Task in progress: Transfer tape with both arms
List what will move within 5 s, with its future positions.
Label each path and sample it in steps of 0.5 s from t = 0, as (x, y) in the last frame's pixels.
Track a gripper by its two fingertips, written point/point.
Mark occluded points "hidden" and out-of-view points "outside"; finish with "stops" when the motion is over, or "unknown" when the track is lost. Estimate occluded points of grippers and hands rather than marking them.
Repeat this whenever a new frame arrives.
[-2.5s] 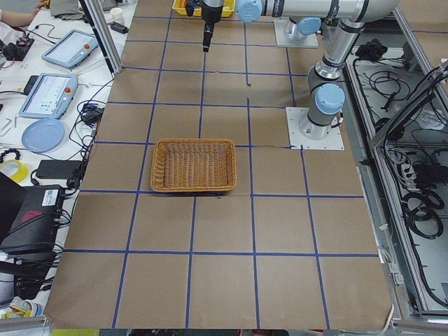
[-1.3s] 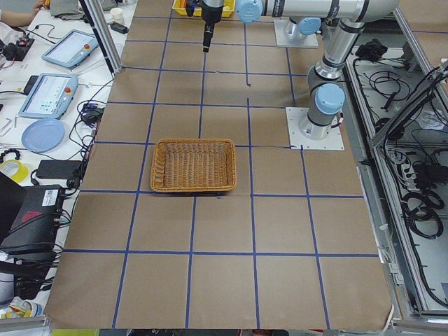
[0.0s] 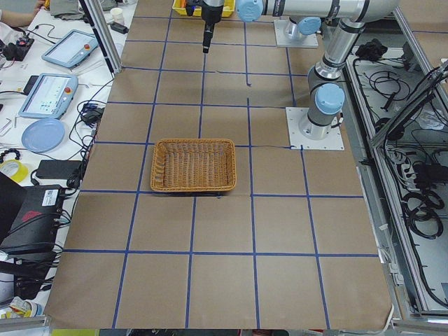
robot's right gripper: outside outside outside outside outside outside outside outside outside outside (187, 4)/(187, 3)

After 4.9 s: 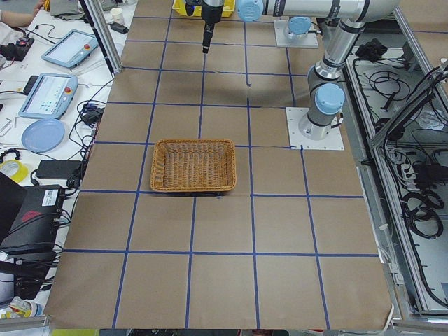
yellow tape roll: hidden hidden (189, 59) (194, 65) (195, 67) (195, 67) (195, 67) (195, 67) (195, 67) (195, 67) (190, 77)
robot's left gripper: (205, 54)/(208, 41) (205, 53)/(207, 40) (205, 54)/(207, 41) (205, 54)/(207, 41) (204, 54)/(207, 41) (194, 57)/(196, 45) (182, 64)/(182, 50) (186, 63)/(186, 50) (191, 71)/(191, 58) (193, 79)/(193, 67) (193, 74)/(193, 72)
robot's right gripper: outside (184, 28)/(184, 26) (192, 55)/(192, 54) (196, 60)/(196, 57) (190, 39)/(191, 32) (193, 5)/outside outside outside stops

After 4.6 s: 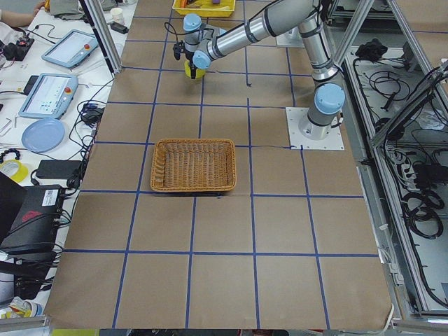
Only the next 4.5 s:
yellow tape roll: (195, 67) (189, 79) (182, 90) (180, 108) (184, 133) (189, 157) (190, 165) stops
robot's left gripper: (194, 79)/(193, 68) (192, 76)/(192, 73) (183, 91)/(183, 88) (177, 131)/(178, 127) (184, 166)/(186, 162) (188, 173)/(189, 167) (180, 157)/(184, 139) (187, 82)/(188, 66) (195, 55)/(195, 41) (199, 50)/(201, 37)

